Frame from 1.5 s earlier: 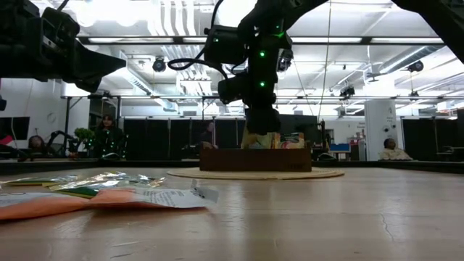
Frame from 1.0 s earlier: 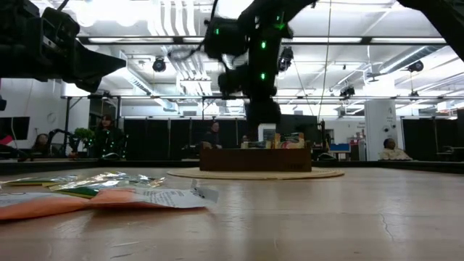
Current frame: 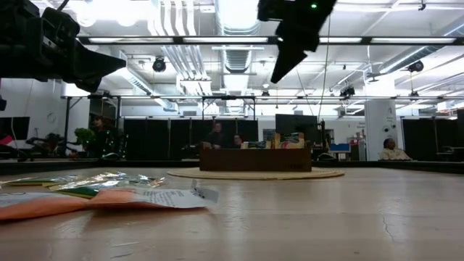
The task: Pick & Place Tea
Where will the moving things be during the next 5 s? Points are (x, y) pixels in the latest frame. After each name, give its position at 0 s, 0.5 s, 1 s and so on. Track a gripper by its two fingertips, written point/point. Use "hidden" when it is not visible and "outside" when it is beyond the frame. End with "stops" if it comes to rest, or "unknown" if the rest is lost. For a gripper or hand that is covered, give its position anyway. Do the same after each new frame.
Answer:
robot's left gripper: (124, 68)/(124, 68) (124, 68)/(124, 68) (124, 68)/(124, 68) (124, 68)/(124, 68) (124, 68)/(124, 68) (124, 68)/(124, 68) (124, 68)/(124, 68) (124, 68)/(124, 68) (124, 68)/(124, 68) (124, 51)/(124, 51) outside
robot's right gripper: (273, 82)/(273, 82) (304, 95)/(304, 95) (341, 105)/(341, 105) (365, 114)/(365, 114) (369, 105)/(369, 105) (377, 76)/(377, 76) (378, 61)/(378, 61) stops

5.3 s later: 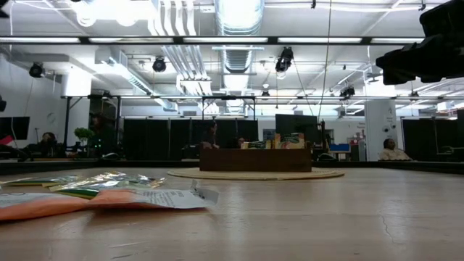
robot's left gripper: outside outside outside outside outside (95, 34)/(87, 13) (77, 74)/(70, 59) (64, 113)/(56, 100) (68, 135)/(56, 129) (68, 156)/(54, 156) (64, 171)/(49, 172)

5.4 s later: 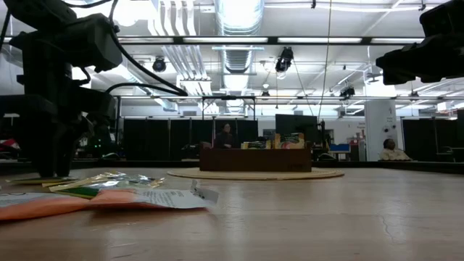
green and yellow tea bag: (44, 181) (50, 176) (88, 152) (152, 108) (199, 106) (232, 112) (252, 117) (256, 130) (257, 137) stops
robot's left gripper: (64, 179)/(51, 180) (58, 179)/(58, 179) (103, 140)/(103, 140) (158, 103)/(158, 103) (202, 103)/(202, 103) (233, 105)/(233, 105) (249, 110)/(249, 110) (251, 120)/(251, 120) (254, 126)/(254, 126) (253, 126)/(253, 126) (251, 127)/(251, 127)

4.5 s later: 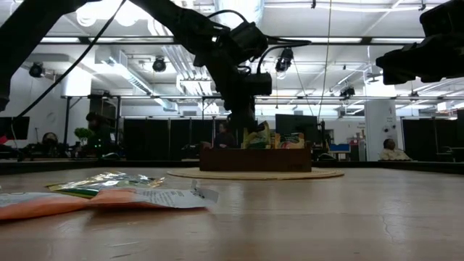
green and yellow tea bag: (257, 138) (255, 139) (255, 146) (255, 150) stops
shiny green foil tea bag: (91, 183) (91, 183) (91, 183) (91, 183) (91, 183) (91, 183) (91, 183) (91, 183) (90, 182) (88, 181) (81, 176)
robot's left gripper: (253, 126)/(253, 126) (251, 127)/(251, 127) (251, 125)/(251, 129) (243, 113)/(244, 116) (232, 89)/(232, 89) (185, 84)/(184, 84) (153, 107)/(134, 108) (156, 129)/(131, 133) (161, 160)/(137, 166) (163, 176)/(140, 183) (154, 180)/(154, 180)

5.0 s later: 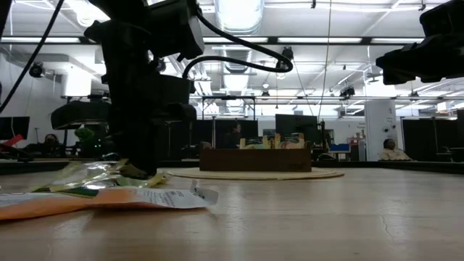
green and yellow tea bag: (139, 179) (180, 142) (220, 105) (241, 104) (257, 112) (256, 121) (256, 130) (255, 140) stops
shiny green foil tea bag: (81, 176) (75, 180) (68, 185) stops
robot's left gripper: (154, 180)/(154, 180) (201, 124)/(201, 124) (229, 96)/(229, 96) (243, 90)/(243, 90) (255, 108)/(255, 108) (257, 122)/(257, 122) (256, 128)/(256, 128) (254, 130)/(254, 130) (254, 130)/(255, 133) stops

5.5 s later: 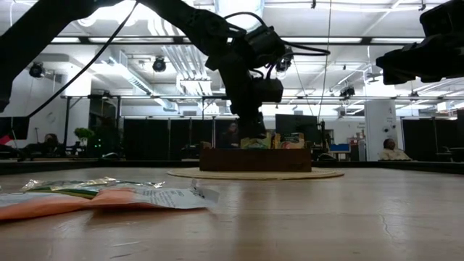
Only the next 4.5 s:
robot's left gripper: (255, 128)/(256, 132) (253, 126)/(254, 132) (250, 111)/(251, 122) (261, 111)/(262, 112) (259, 122)/(259, 122) (257, 133)/(257, 133) (257, 140)/(257, 140) (256, 149)/(256, 149) (254, 153)/(254, 153) (254, 145)/(254, 145)

